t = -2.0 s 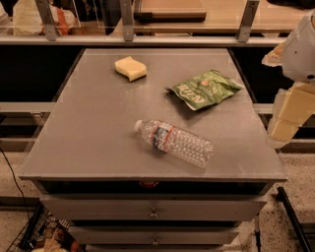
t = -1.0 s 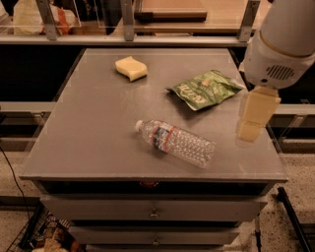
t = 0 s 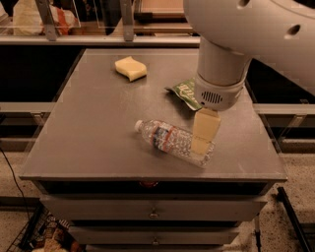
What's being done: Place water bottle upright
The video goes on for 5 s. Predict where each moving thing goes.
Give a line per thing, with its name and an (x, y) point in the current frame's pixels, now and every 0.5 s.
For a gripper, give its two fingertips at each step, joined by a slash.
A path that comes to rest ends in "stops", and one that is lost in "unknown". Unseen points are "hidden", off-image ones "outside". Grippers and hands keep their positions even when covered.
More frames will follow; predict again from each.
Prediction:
clear plastic water bottle: (176, 143) (176, 143) (176, 143) (176, 143) (176, 143) (176, 143) (176, 143) (176, 140) (175, 131) (170, 116) (161, 103)
robot gripper with yellow fingers: (197, 158)/(206, 87) (192, 157)/(203, 87) (180, 157)/(195, 89) (167, 158)/(187, 93) (157, 162)/(179, 98) (152, 162)/(172, 107) (156, 154)/(167, 124) (158, 149)/(167, 123) (157, 139)/(167, 115) (152, 123)/(162, 100) (145, 108)/(154, 88)

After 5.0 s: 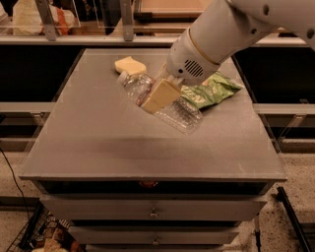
clear plastic water bottle: (161, 103) (146, 97) (139, 98) (134, 99) (132, 101) (130, 104) (127, 107) (126, 109) (125, 111) (128, 112) (130, 113)
robot gripper with yellow fingers: (145, 108)/(154, 88) (131, 105)/(140, 83) (126, 103)/(133, 82) (123, 103)/(129, 82) (122, 104)/(126, 84) (119, 107)/(124, 88) (115, 111)/(120, 92) (113, 113)/(119, 93) (112, 115)/(118, 95) (112, 123)/(122, 90) (112, 131)/(126, 86)

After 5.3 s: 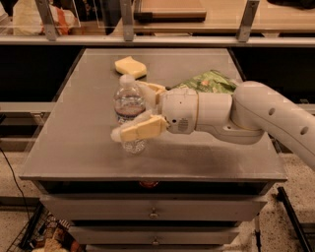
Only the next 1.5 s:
robot gripper with yellow fingers: (113, 136)/(129, 83) (120, 141)/(137, 81) (130, 142)/(144, 81) (138, 141)/(148, 82)

